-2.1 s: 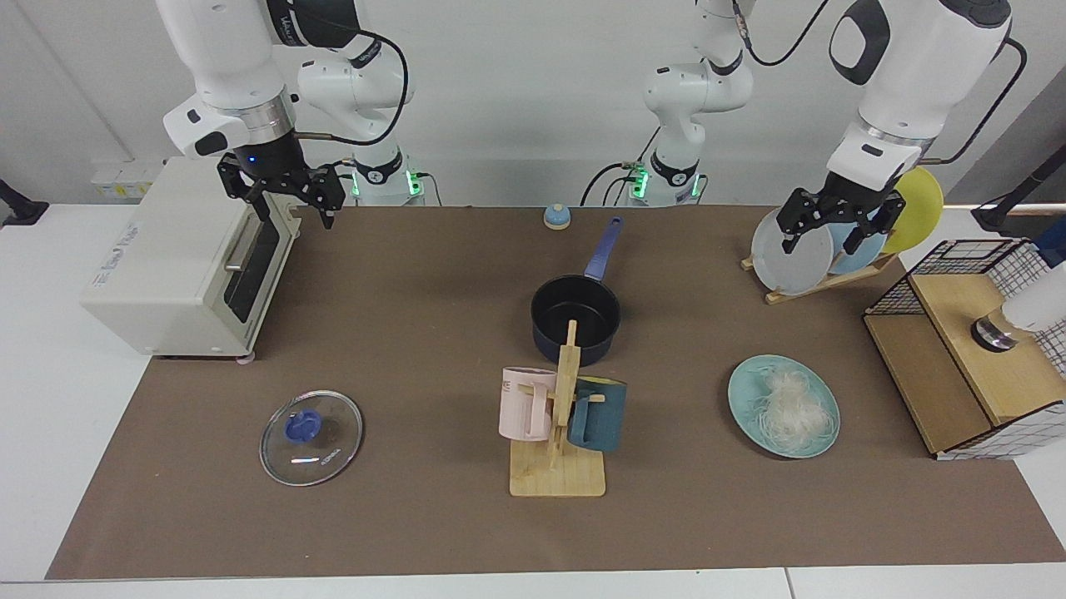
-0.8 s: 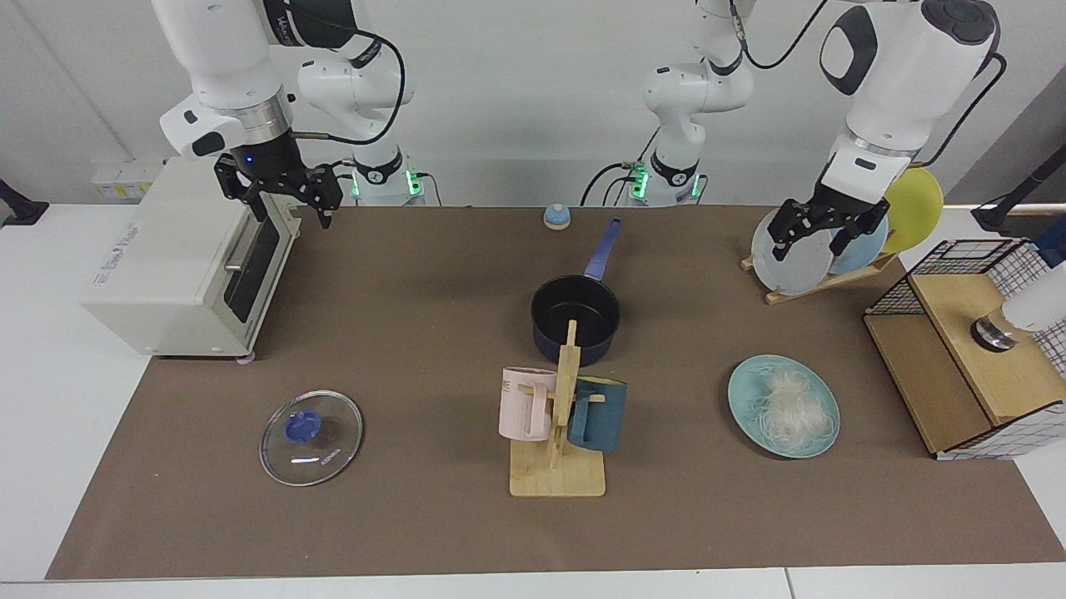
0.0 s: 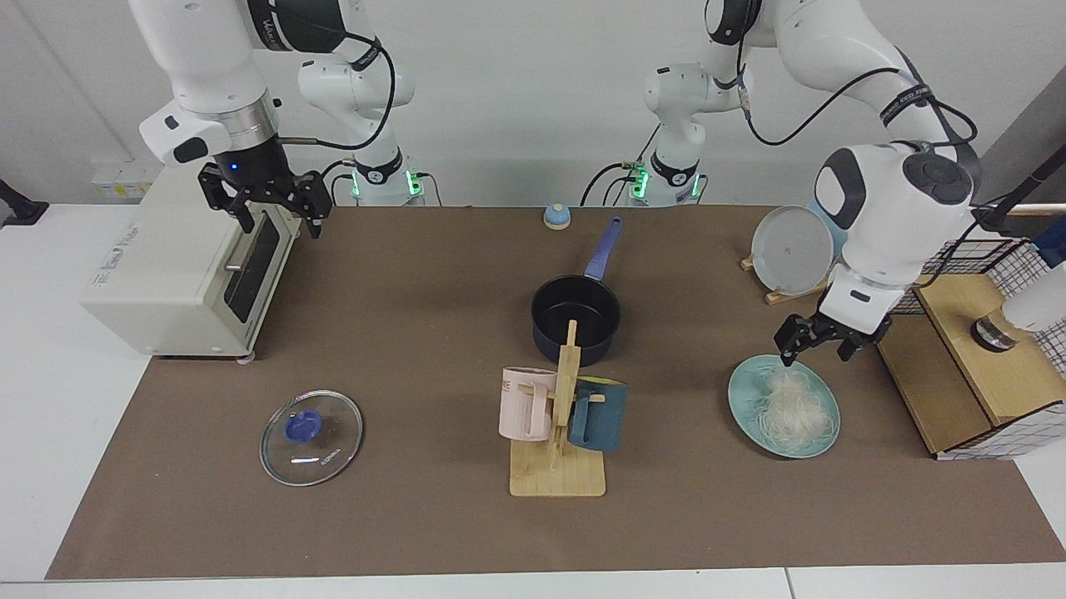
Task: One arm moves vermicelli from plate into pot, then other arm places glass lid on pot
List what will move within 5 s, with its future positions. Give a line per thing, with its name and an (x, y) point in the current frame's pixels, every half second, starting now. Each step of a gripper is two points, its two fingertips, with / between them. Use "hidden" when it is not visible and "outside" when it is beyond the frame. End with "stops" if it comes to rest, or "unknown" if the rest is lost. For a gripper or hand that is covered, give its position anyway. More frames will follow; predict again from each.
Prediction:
white vermicelli bundle: (793, 409) (793, 409) (794, 413) (794, 414) (797, 417) (791, 387) (701, 332) (606, 303) (586, 316) (578, 318) (576, 319)
glass lid with blue knob: (311, 438) (311, 438) (311, 438) (311, 438) (311, 438) (311, 438) (311, 438) (310, 438) (306, 441) (308, 398) (303, 314)
robot's left gripper: (786, 366)/(839, 361) (773, 414)/(822, 410) (764, 416)/(811, 413) (761, 418)/(807, 416) (772, 419)/(796, 417) (765, 382)/(790, 382) (683, 327)/(708, 327) (586, 300)/(610, 299) (570, 318)/(590, 317) (559, 320)/(587, 317) (655, 323)/(705, 318)
robot's right gripper: (254, 233)/(316, 238) (251, 324)/(313, 330) (257, 391)/(315, 395) (262, 402)/(315, 404) (280, 414)/(332, 415) (282, 423)/(333, 424) (279, 429)/(330, 430) (286, 432)/(325, 433) (285, 434)/(322, 434) (286, 387)/(326, 386) (277, 304)/(318, 304)

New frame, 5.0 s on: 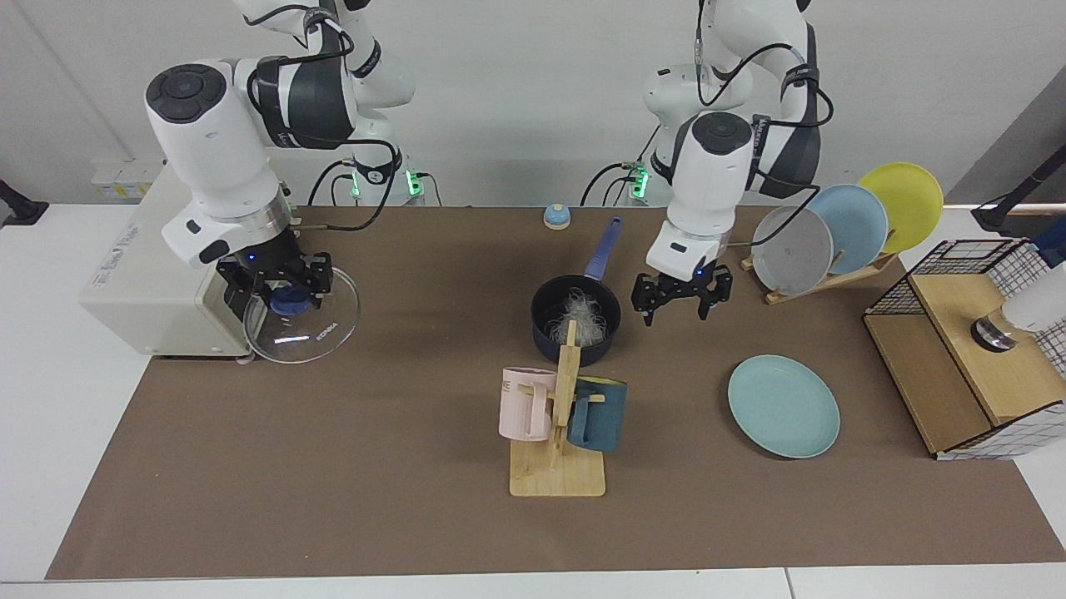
glass lid with blue knob: (301, 314) (369, 296) (493, 266) (545, 280) (577, 307) stops
robot's left gripper: (653, 323)/(703, 318) (763, 299)/(820, 299) (758, 282)/(816, 283) (764, 276)/(823, 277) (767, 274)/(825, 275) (764, 265)/(821, 270) (764, 243)/(821, 248) stops
robot's right gripper: (277, 305)/(318, 305) (344, 286)/(384, 288) (473, 252)/(510, 256) (540, 271)/(572, 275) (565, 298)/(597, 300) (560, 301)/(592, 304) (560, 301)/(591, 304) (554, 297)/(601, 301) (501, 273)/(554, 281) (341, 224)/(403, 234) (294, 227)/(353, 235)

